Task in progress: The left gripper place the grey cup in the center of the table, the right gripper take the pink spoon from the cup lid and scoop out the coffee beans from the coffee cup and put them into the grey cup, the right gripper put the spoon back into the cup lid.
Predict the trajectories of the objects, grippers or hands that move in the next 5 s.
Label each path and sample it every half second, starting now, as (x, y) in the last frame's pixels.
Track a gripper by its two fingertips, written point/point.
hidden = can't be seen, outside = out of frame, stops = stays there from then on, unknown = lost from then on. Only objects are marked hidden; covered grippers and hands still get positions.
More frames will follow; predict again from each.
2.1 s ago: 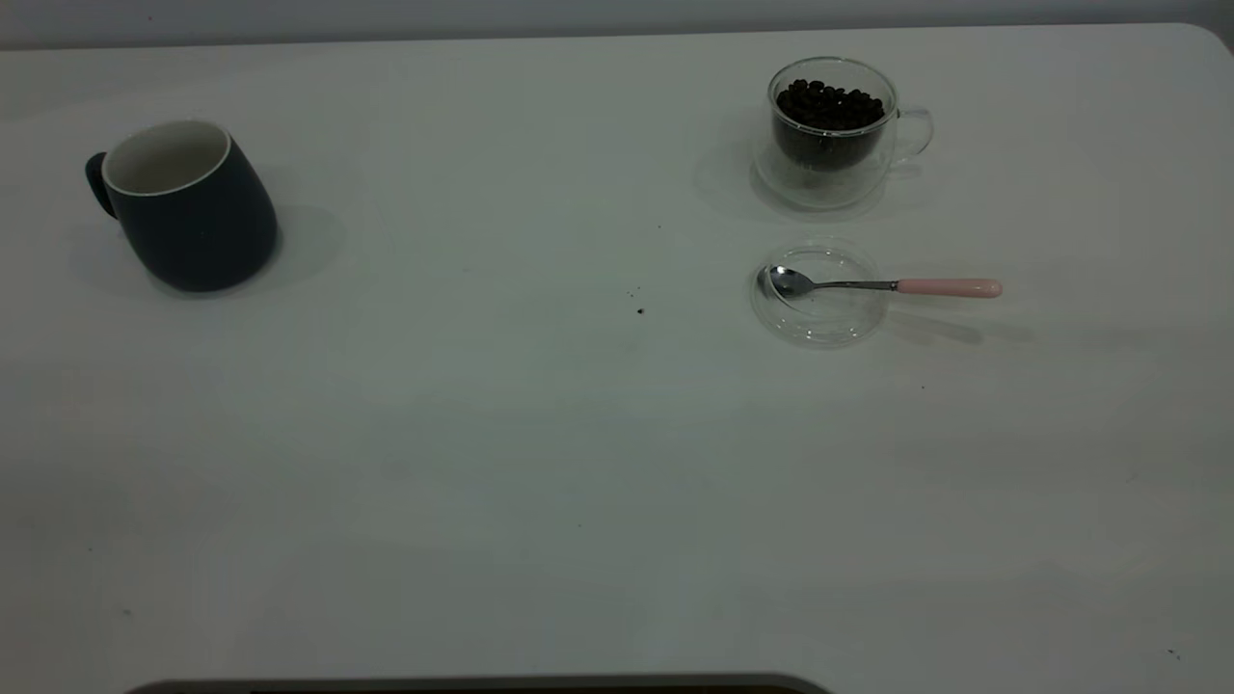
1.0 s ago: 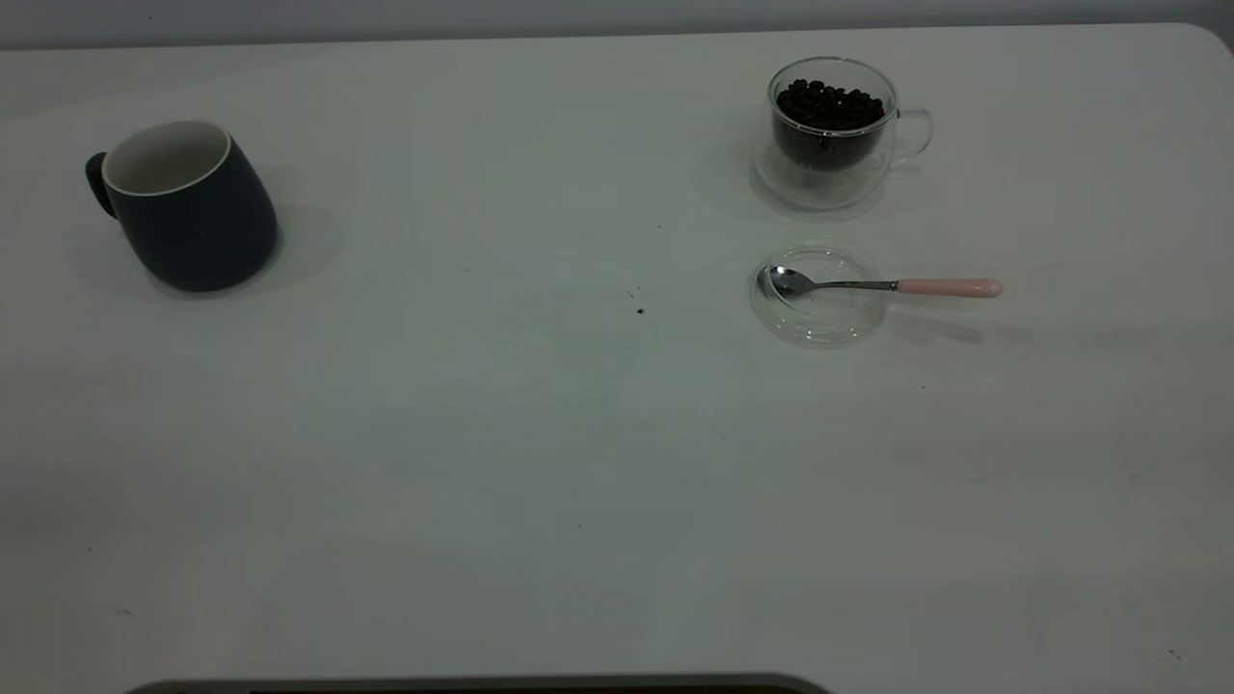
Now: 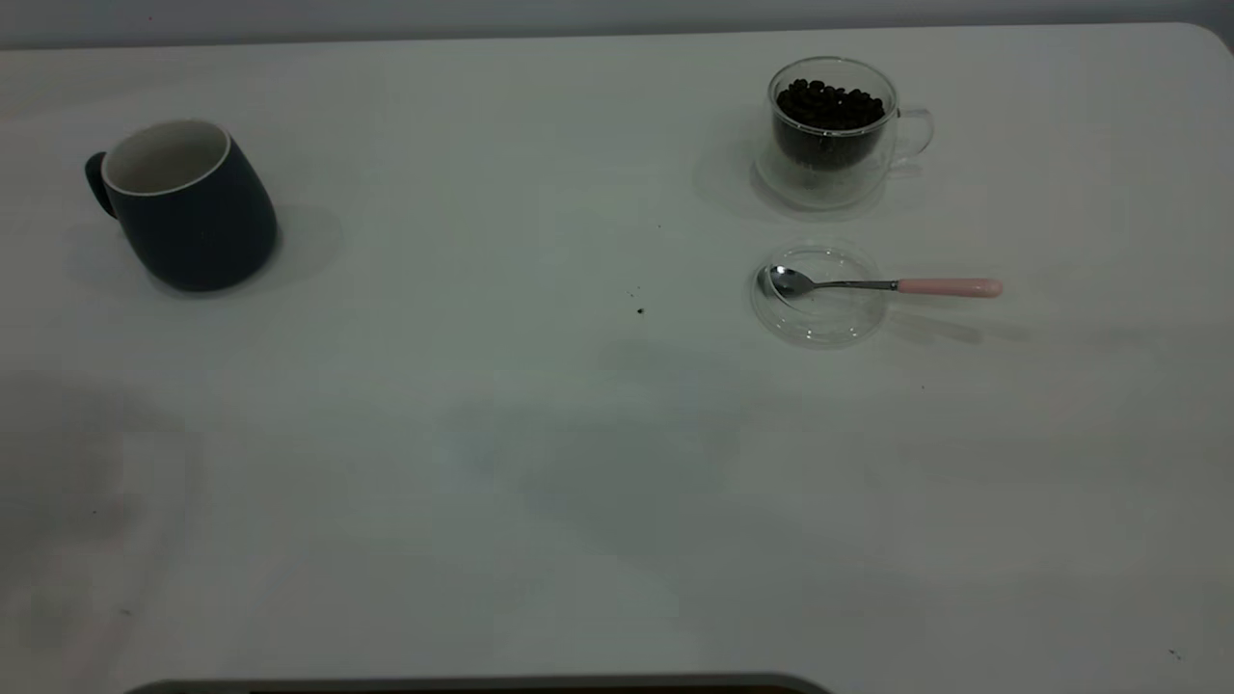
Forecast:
dark grey mug: (187, 204) (187, 204) (187, 204) (187, 204) (192, 203) (238, 196) (350, 193) (465, 195) (522, 204) stops
robot's left gripper: outside outside (24, 27)/(24, 91) (64, 114)/(52, 175) (101, 126)/(89, 187) (158, 129)/(147, 190) (278, 123)/(265, 186) (416, 122)/(404, 189) (439, 70)/(433, 142) outside outside

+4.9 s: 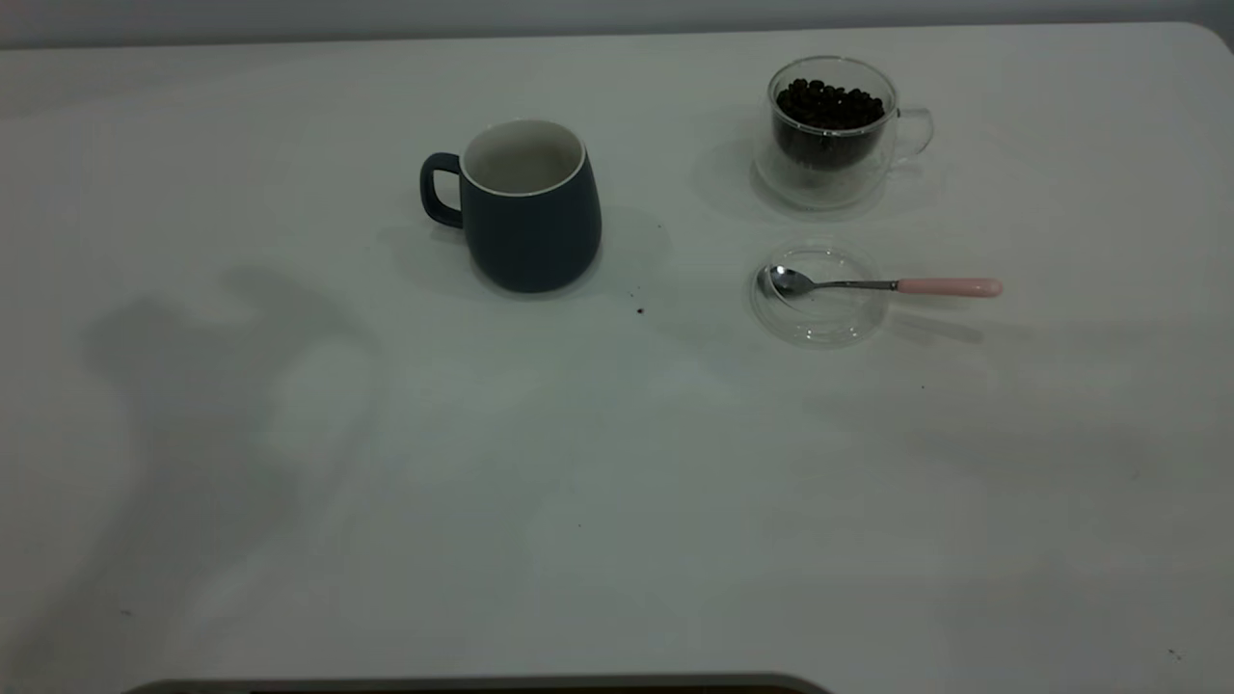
robot's right gripper: outside outside outside outside outside outside outside outside outside outside (1210, 28)/outside

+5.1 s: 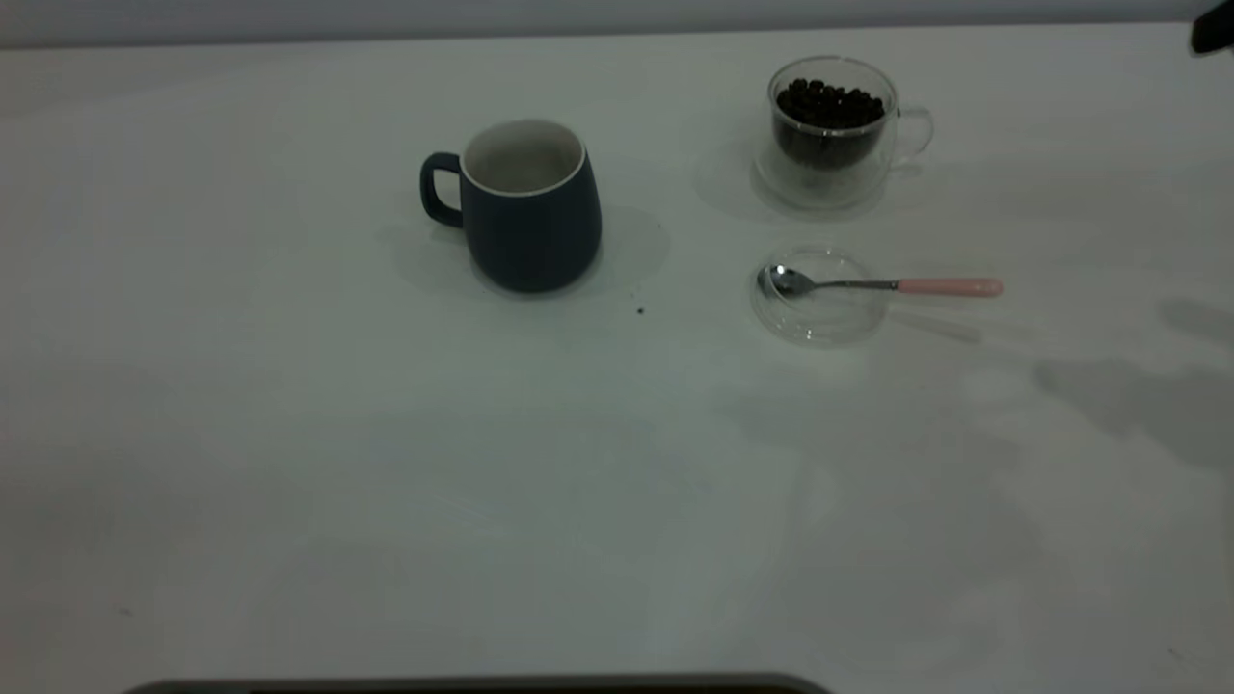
pink-handled spoon: (885, 285) (885, 285) (885, 285) (885, 285) (885, 285) (883, 281) (873, 264) (898, 187) (920, 115) (923, 106) (926, 97)
robot's right gripper: (1189, 49)/outside (1042, 193)/(1081, 277) (979, 284)/(1016, 359) (963, 275)/(995, 344) (919, 243)/(951, 307) (916, 253)/(940, 302) (923, 269)/(929, 281) (952, 256)/(957, 267) (1002, 92)/(1008, 102) (1010, 47)/(1018, 54) (978, 82)/(985, 89)

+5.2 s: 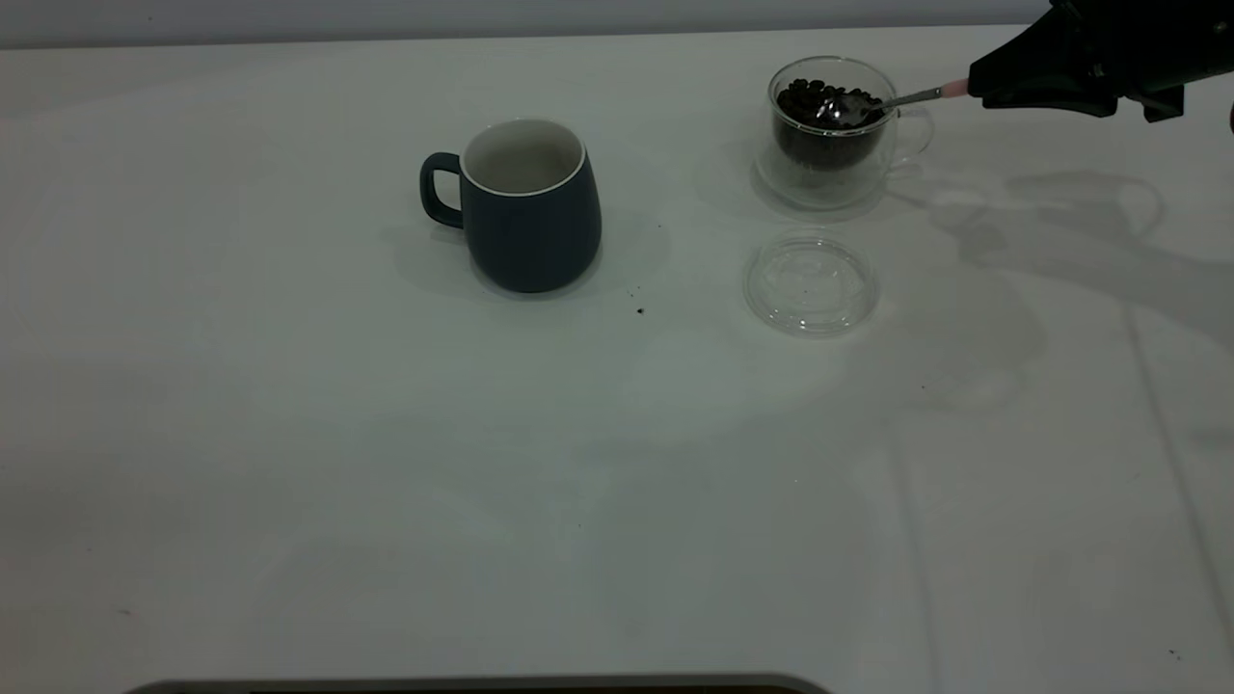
pink-handled spoon: (927, 94) (924, 89) (920, 83) (929, 91) (941, 98) (880, 45) (704, 61) (653, 97) (645, 125) (666, 111) (748, 99)
robot's right gripper: (974, 92)/(981, 99) (963, 90)/(970, 101) (976, 71)/(981, 83) (980, 88)/(981, 102) (999, 100)/(999, 115) (925, 38)/(926, 54) (743, 51)/(745, 67) (688, 101)/(693, 115) (700, 115)/(706, 123) (702, 104)/(707, 108) (897, 45)/(901, 57)

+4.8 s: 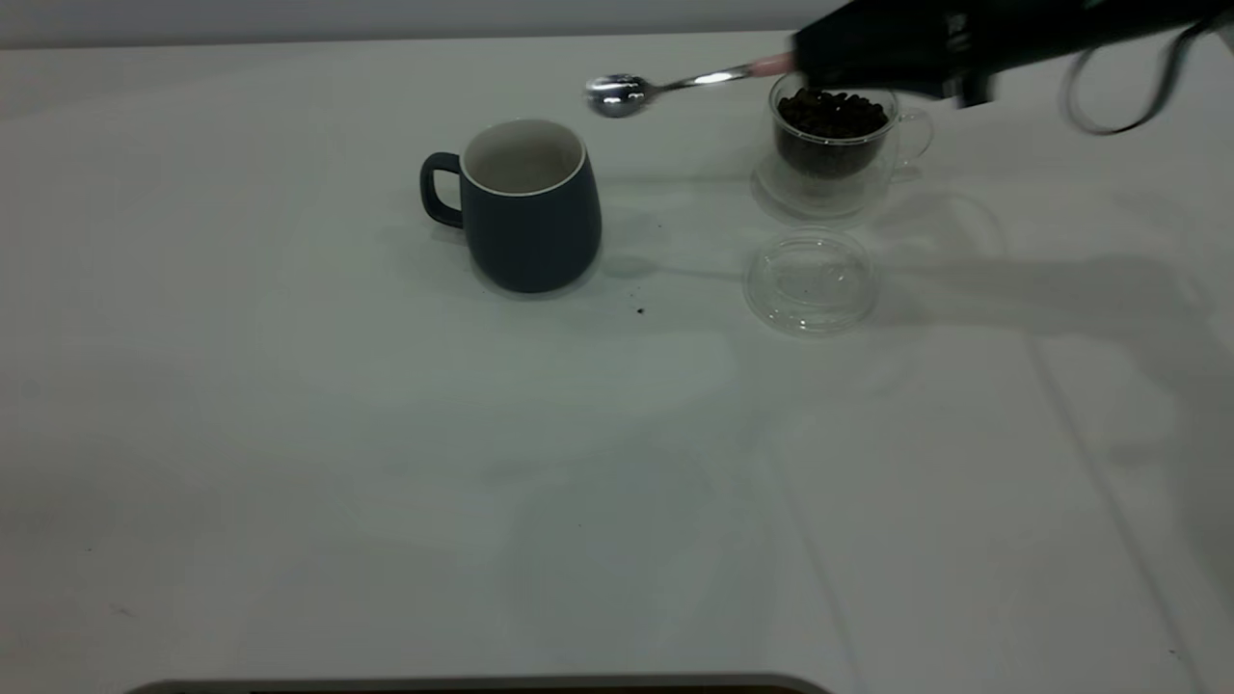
pink-handled spoon: (719, 77) (808, 145) (897, 213) (906, 246) (891, 264) (882, 269) stops
robot's right gripper: (817, 56)/(820, 66) (1009, 109)/(1013, 124) (986, 214)/(989, 227) (977, 264)/(982, 275) (950, 260)/(955, 271) (932, 270)/(936, 281) (930, 256)/(942, 291) (950, 259)/(975, 318) (1186, 204)/outside outside outside

